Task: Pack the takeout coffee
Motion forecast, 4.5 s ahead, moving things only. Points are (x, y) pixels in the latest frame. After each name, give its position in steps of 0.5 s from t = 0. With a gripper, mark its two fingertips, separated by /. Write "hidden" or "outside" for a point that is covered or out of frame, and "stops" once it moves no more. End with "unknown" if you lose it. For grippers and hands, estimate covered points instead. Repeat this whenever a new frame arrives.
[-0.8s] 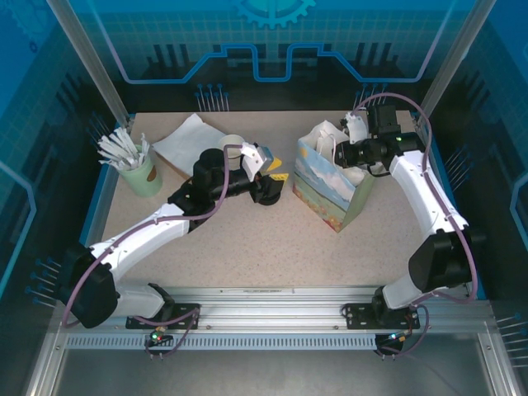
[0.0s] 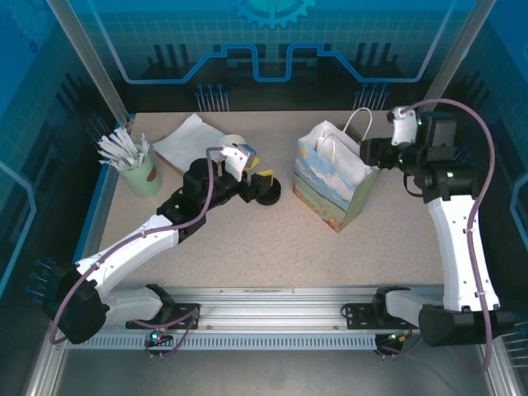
printed paper bag: (334, 176) (334, 176) (331, 174) (326, 175) (321, 176) stops
robot's left gripper: (259, 161)/(273, 172) (257, 165)/(271, 173) (257, 165)/(271, 173) (257, 167)/(271, 175) (258, 168)/(272, 176) (259, 170)/(273, 178) (218, 161)/(242, 166) (158, 181)/(187, 174) (166, 186)/(194, 183) (170, 183)/(197, 181)
robot's right gripper: (364, 145)/(385, 143) (359, 160)/(377, 164) (349, 158)/(365, 164) (345, 158)/(360, 163) (332, 160)/(346, 165) (332, 161)/(347, 166) (380, 149)/(409, 156) (371, 185)/(401, 189) (350, 185)/(378, 183) (343, 185)/(371, 182)

